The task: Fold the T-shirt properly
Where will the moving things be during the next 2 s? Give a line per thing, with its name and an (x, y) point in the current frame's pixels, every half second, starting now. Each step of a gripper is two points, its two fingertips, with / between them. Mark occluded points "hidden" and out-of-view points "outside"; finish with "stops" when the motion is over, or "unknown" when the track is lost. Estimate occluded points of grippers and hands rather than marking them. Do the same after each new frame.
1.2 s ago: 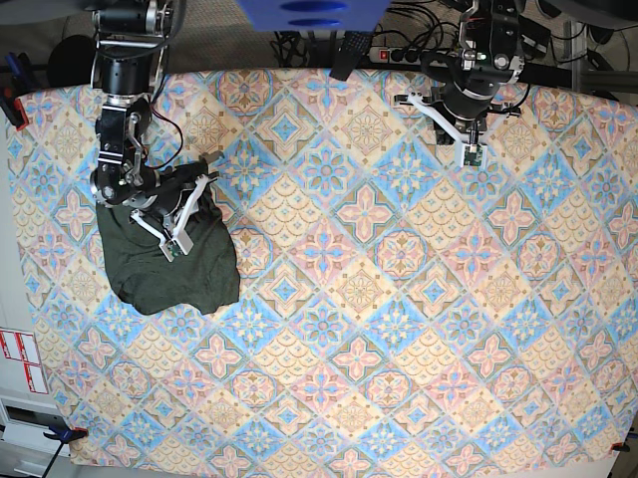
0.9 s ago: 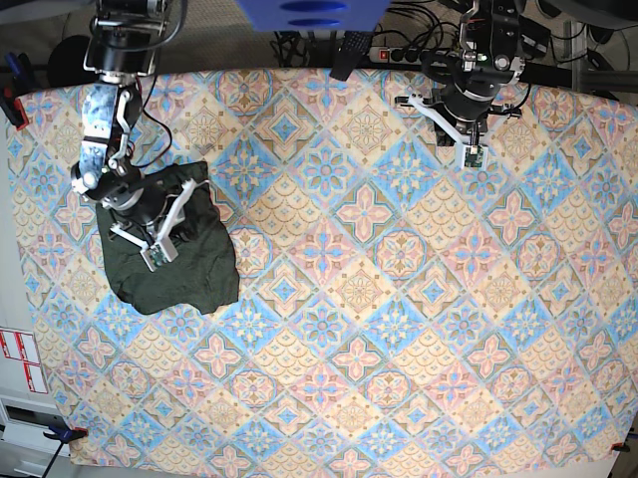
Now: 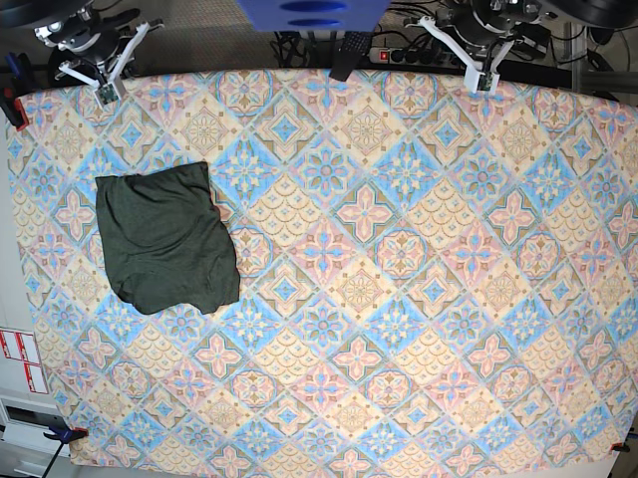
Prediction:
robot's left gripper: (431, 48)/(430, 48) (439, 12)/(438, 12) outside outside outside
robot's right gripper: (135, 65)/(134, 65) outside outside outside outside

